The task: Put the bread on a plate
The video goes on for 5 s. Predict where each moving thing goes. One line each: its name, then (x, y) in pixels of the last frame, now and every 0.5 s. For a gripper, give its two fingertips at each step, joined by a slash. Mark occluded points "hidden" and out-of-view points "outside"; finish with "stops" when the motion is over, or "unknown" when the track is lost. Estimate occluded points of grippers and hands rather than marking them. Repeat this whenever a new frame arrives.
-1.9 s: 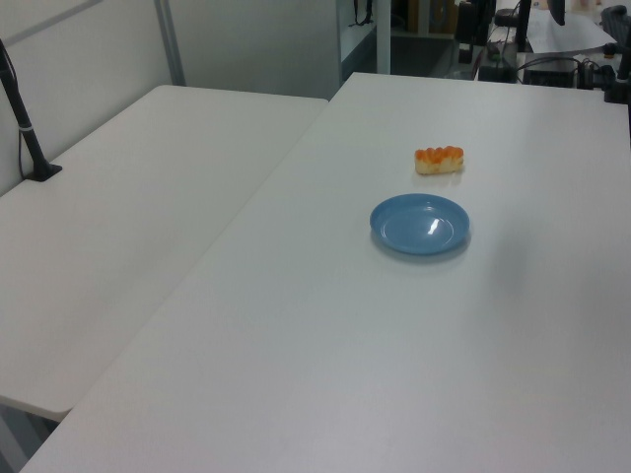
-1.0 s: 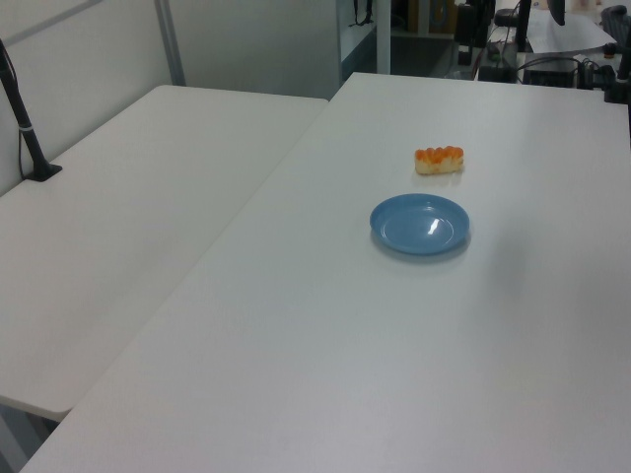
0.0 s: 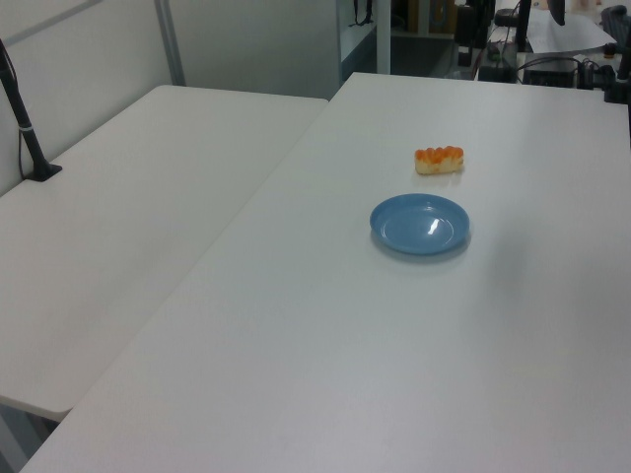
gripper: (479, 49)/(465, 65) (479, 49)/(465, 65) (479, 49)/(465, 66) (479, 49)/(465, 66) (479, 49)/(465, 66) (479, 49)/(465, 66) (479, 49)/(465, 66) (485, 36)/(473, 53) (463, 72)/(459, 93) (458, 92)/(457, 115) (450, 114)/(449, 138)

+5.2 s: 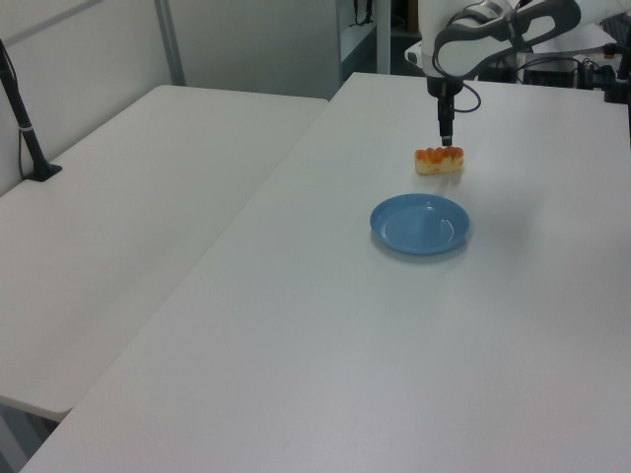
orange-topped bread: (439, 161) (439, 161) (439, 161) (439, 161) (439, 161) (440, 157) (438, 146) (426, 174) (423, 193) (417, 203) (417, 210)
gripper: (449, 121)/(448, 144) (447, 134)/(447, 157) (438, 137)/(434, 158) (440, 142)/(437, 163) (438, 157)/(436, 173) (441, 158)/(440, 167) (435, 143)/(432, 152) (425, 180)/(420, 190) (423, 190)/(418, 200) (418, 202)/(412, 213) (422, 194)/(410, 213)

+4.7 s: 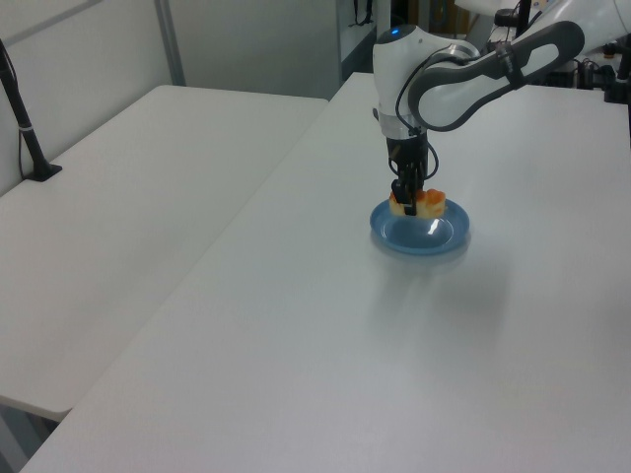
orange-topped bread: (417, 204) (417, 214) stops
gripper: (418, 202)/(412, 213) (423, 193)/(410, 213) (425, 156)/(410, 177) (469, 47)/(452, 68) (521, 6)/(511, 24) (517, 6)/(505, 22) (514, 8)/(501, 24) (503, 4)/(483, 17) (500, 10)/(480, 24) (491, 27)/(472, 41) (492, 26)/(473, 40)

